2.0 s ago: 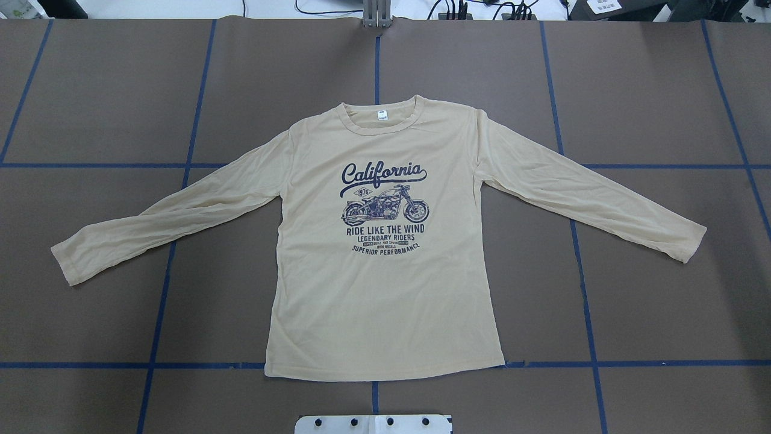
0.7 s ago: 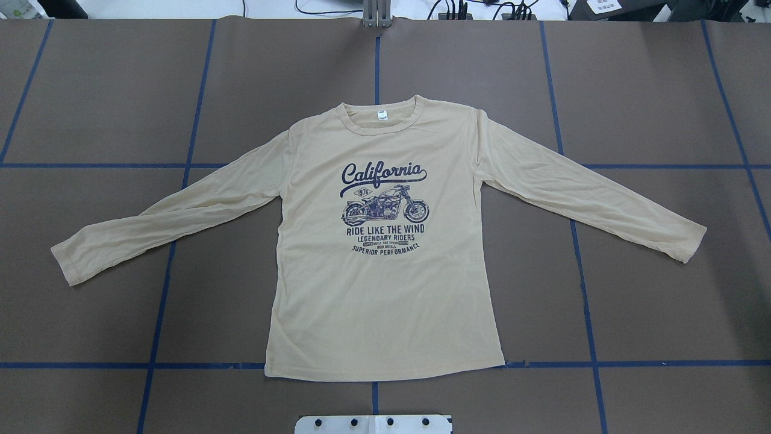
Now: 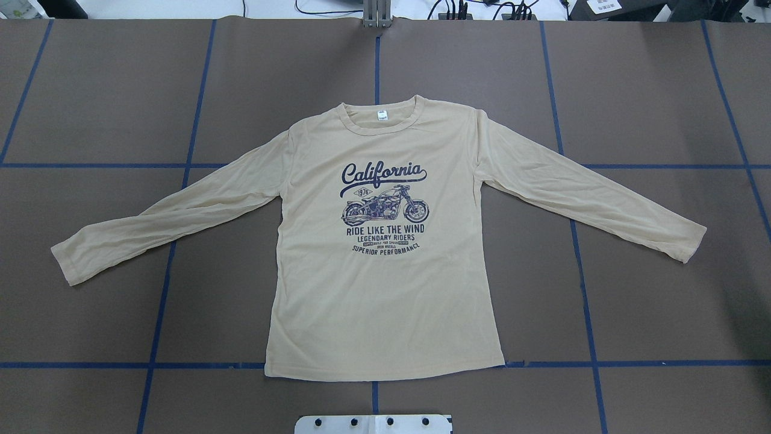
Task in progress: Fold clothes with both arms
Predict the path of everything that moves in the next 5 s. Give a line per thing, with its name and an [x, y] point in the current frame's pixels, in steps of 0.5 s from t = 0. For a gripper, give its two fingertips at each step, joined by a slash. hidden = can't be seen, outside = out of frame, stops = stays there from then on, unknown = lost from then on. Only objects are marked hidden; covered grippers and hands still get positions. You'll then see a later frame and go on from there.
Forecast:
cream long-sleeve shirt: [379, 234] [379, 234] [379, 234] [379, 234] [379, 234] [379, 234] [378, 234] [374, 233] [366, 230] [356, 229] [350, 232]
robot's right gripper: outside [729, 222]/[770, 225] [688, 226]/[716, 228] [688, 230]/[709, 232] [687, 230]/[702, 230] [693, 231]/[697, 231] [682, 221]/[682, 221] [642, 181]/[642, 181] [555, 116]/[556, 116] [455, 75]/[455, 75] [378, 70]/[379, 71]

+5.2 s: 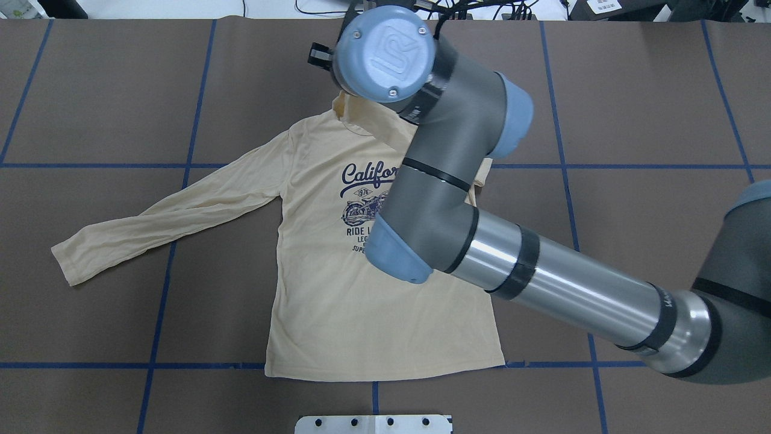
robot's left gripper: outside outside outside outside outside [5, 196]/[35, 227] [31, 234]/[63, 261] [48, 252]/[83, 278] [48, 256]/[81, 279] [53, 257]/[85, 278] [60, 261]/[86, 280]
robot's right gripper: [348, 70]/[348, 71] [281, 85]/[282, 85] [231, 77]/[269, 90] [261, 56]/[312, 78] [418, 73]/[467, 86] [581, 111]/[630, 109] [698, 148]/[744, 139] [711, 154]/[757, 145] stops

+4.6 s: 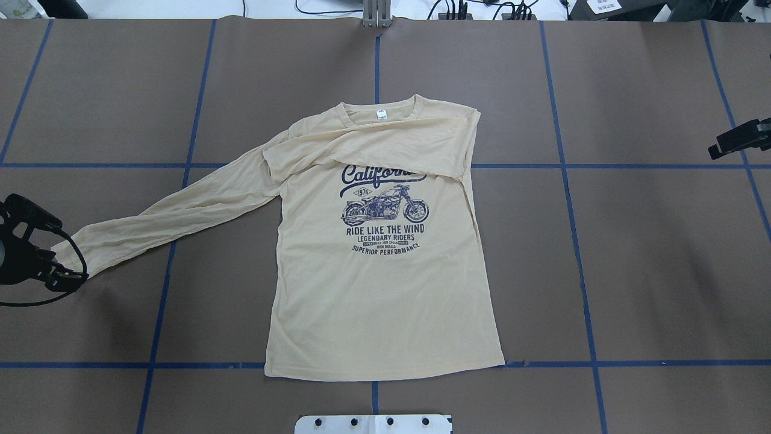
cream long-sleeve shirt: [346, 237] [346, 237] [346, 237] [346, 237] [346, 237] [350, 237] [360, 237] [368, 238] [376, 239] stops
robot's left gripper: [55, 257]/[86, 278] [62, 264]/[87, 282] [65, 268]/[87, 284] [67, 272]/[83, 283] [76, 277]/[76, 277] [92, 265]/[92, 266] [149, 219]/[150, 220] [225, 168]/[226, 168] [326, 113]/[328, 114] [420, 125]/[421, 125] [450, 145]/[487, 146]

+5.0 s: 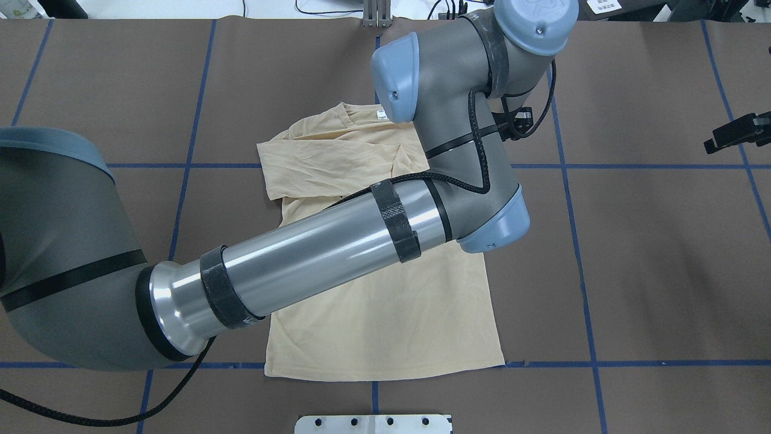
robot's left gripper: [451, 145]/[490, 145] [426, 150]/[477, 155] [320, 189]/[367, 201] [243, 232]/[288, 245] [236, 311]/[280, 314] [246, 347]/[287, 348] [261, 366]/[284, 367] [263, 373]/[283, 374] [274, 374]/[276, 374] [275, 374]/[276, 374] [281, 375]/[281, 375]
robot's right gripper: [708, 148]/[754, 141] [697, 143]/[744, 140] [632, 173]/[678, 177] [550, 241]/[598, 249] [515, 289]/[562, 298] [512, 294]/[559, 302] [511, 296]/[559, 304] [511, 297]/[559, 305] [510, 300]/[558, 307] [496, 319]/[543, 328] [479, 342]/[522, 350]

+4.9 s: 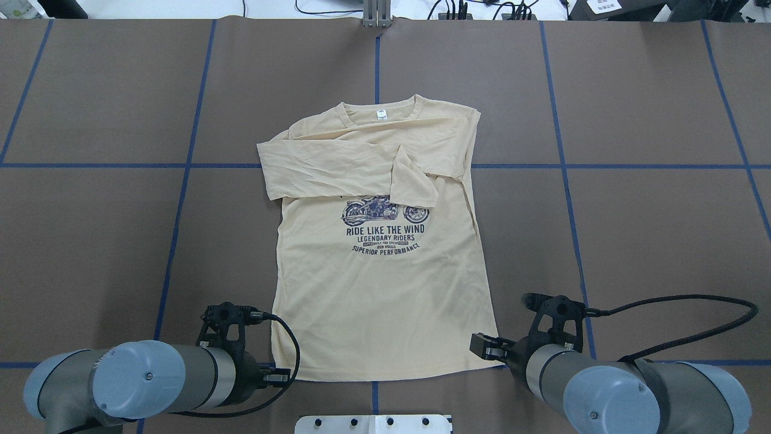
cream long-sleeve shirt: [379, 240] [379, 240] [379, 240] [379, 240] [379, 242] [382, 294] [379, 285] [376, 264] [373, 247] stops
robot's left gripper: [280, 375]/[281, 375] [282, 376]/[282, 376] [282, 376]/[282, 376] [282, 376]/[282, 376] [286, 378]/[287, 378] outside [277, 379]/[277, 379] [271, 246]/[272, 246] [272, 197]/[273, 197] [272, 185]/[272, 185] [264, 185]/[280, 184]
robot's right gripper: [480, 338]/[525, 347] [485, 351]/[511, 355] [487, 353]/[510, 357] [494, 354]/[500, 355] [490, 350]/[491, 350] [515, 377]/[516, 377] [506, 336]/[507, 336] [491, 224]/[492, 225] [473, 172]/[474, 172] [473, 153]/[474, 153] [472, 141]/[484, 146]

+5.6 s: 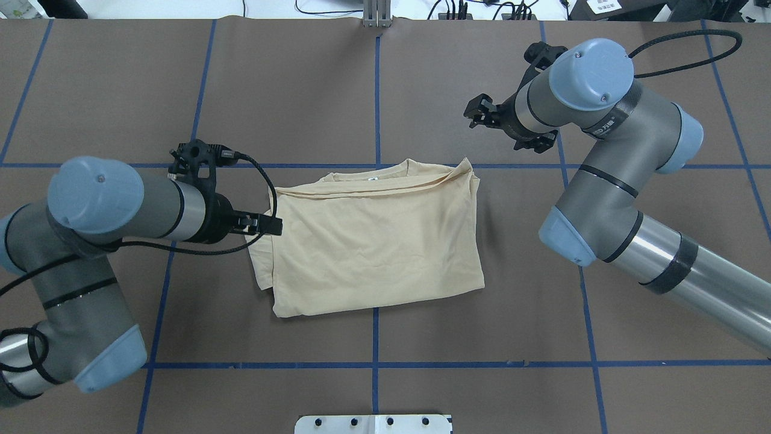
cream long-sleeve shirt: [372, 240] [372, 240] [372, 240] [370, 237] [367, 234] [348, 212] [326, 181] [320, 172] stops
robot's left gripper: [239, 227]/[281, 231] [255, 290]/[298, 295] [276, 298]/[295, 301] [285, 303]/[286, 303] [266, 271]/[266, 271] [247, 167]/[248, 168] [254, 95]/[256, 95] [242, 80]/[265, 92] [225, 91]/[261, 109] [228, 103]/[263, 120] [225, 100]/[259, 117]
robot's right gripper: [473, 124]/[513, 144] [475, 125]/[515, 145] [474, 126]/[514, 146] [473, 127]/[514, 147] [472, 129]/[513, 149] [469, 133]/[510, 151] [465, 136]/[506, 154] [447, 134]/[487, 152] [380, 142]/[421, 158] [345, 170]/[388, 171] [352, 190]/[393, 180]

